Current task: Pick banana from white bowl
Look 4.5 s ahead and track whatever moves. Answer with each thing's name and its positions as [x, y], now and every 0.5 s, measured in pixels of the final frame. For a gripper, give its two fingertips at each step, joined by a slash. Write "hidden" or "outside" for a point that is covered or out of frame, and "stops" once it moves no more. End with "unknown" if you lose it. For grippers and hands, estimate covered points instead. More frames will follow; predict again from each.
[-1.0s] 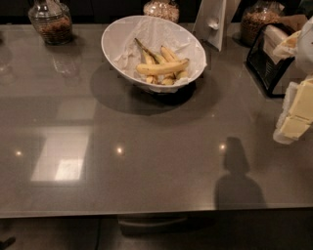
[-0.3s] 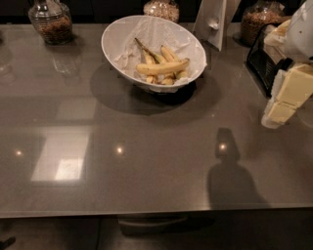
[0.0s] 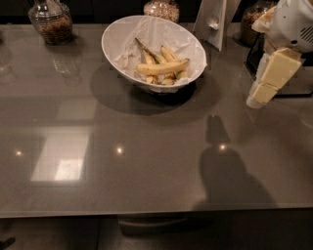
robot gripper: [253, 104]/[253, 27] [231, 81]/[236, 14] [214, 69]/[223, 11] [210, 69]/[218, 11] [196, 68]/[200, 14] [180, 66]/[181, 30] [170, 66]/[169, 48] [165, 70]/[164, 53] [164, 75]/[164, 58] [164, 77]/[165, 60]

